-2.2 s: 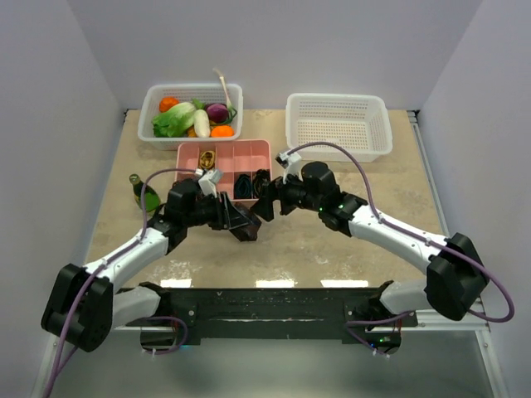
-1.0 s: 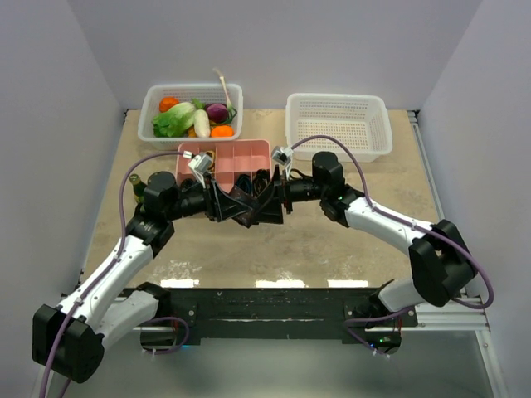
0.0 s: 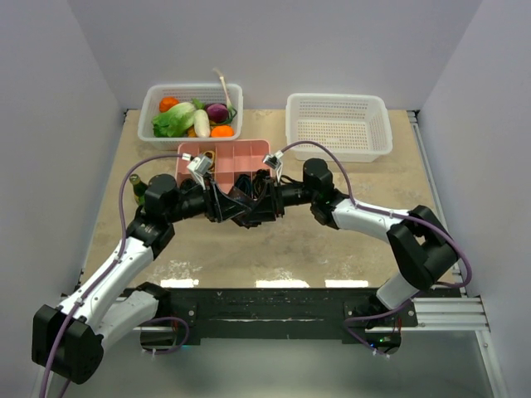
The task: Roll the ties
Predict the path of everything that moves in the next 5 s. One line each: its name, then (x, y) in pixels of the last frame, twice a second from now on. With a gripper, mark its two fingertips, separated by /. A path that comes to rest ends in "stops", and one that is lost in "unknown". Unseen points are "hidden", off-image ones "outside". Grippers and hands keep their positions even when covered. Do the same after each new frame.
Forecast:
dark maroon rolled tie: (243, 208) (243, 208) (238, 197) (228, 177) (230, 155) (238, 150) (243, 150) (245, 149) (244, 152) (244, 154) (243, 157)
robot's left gripper: (242, 204)/(247, 207) (233, 202)/(246, 208) (210, 181)/(233, 184) (197, 180)/(223, 181) (196, 190)/(223, 190) (194, 190)/(221, 189) (195, 191)/(222, 190) stops
robot's right gripper: (244, 220)/(245, 217) (243, 221)/(244, 218) (244, 214)/(247, 212) (233, 192)/(237, 190) (228, 165)/(234, 164) (242, 157)/(249, 157) stops

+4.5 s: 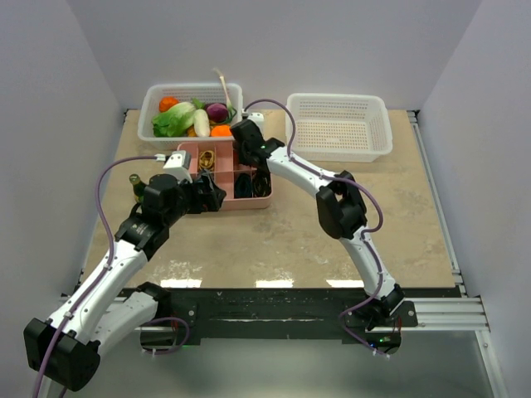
dark maroon rolled tie: (244, 154) (243, 158) (244, 160) (247, 162) (249, 163) (248, 167) stops
pink compartment tray: (224, 175) (224, 175) (225, 176) (229, 177) (231, 178) (230, 182) (230, 188) stops
yellow rolled tie: (207, 160) (207, 160) (208, 161) (212, 161) (214, 162) (214, 166) (213, 170) stops
dark teal rolled tie: (242, 187) (242, 187) (244, 187) (247, 188) (248, 189) (247, 195) (245, 201) stops
black and gold rolled tie: (261, 184) (261, 184) (263, 185) (266, 187) (267, 189) (266, 194) (265, 200) stops
robot's right gripper: (245, 157)/(253, 157) (245, 158)/(253, 158) (250, 163)/(257, 162) (254, 166)/(261, 165) (252, 167)/(259, 166) (248, 175)/(263, 171) (244, 181)/(266, 175) (239, 173)/(264, 167) (251, 165)/(254, 165) (257, 172)/(257, 171) (255, 173)/(256, 172)

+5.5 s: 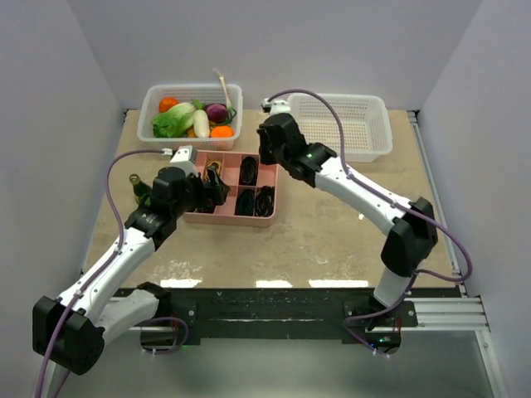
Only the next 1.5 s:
robot's left gripper: (202, 189)/(228, 187) (206, 164)/(230, 164) (207, 165)/(230, 165) (204, 167)/(227, 168)
robot's right gripper: (261, 150)/(264, 149) (284, 144)/(315, 142) (296, 147)/(328, 143) (291, 152)/(323, 145)

